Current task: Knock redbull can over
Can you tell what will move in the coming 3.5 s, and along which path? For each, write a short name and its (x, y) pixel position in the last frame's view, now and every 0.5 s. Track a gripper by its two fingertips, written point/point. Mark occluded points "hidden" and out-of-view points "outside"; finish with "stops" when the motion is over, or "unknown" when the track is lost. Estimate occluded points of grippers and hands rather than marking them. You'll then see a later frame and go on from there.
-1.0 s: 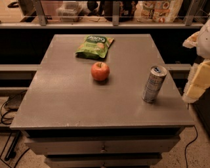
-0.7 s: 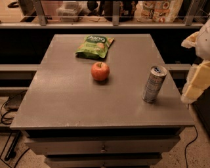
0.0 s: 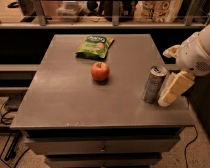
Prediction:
silver redbull can: (154, 84) (154, 83) (153, 83) (151, 82) (143, 81) (135, 80) (130, 84) (133, 84)
robot gripper: (161, 104)/(164, 53) (154, 100)/(158, 58) (147, 97)/(152, 62) (140, 94)/(144, 66) (132, 92)/(134, 68) (124, 91)/(124, 70) (121, 96)/(121, 78) (126, 96)/(125, 81)

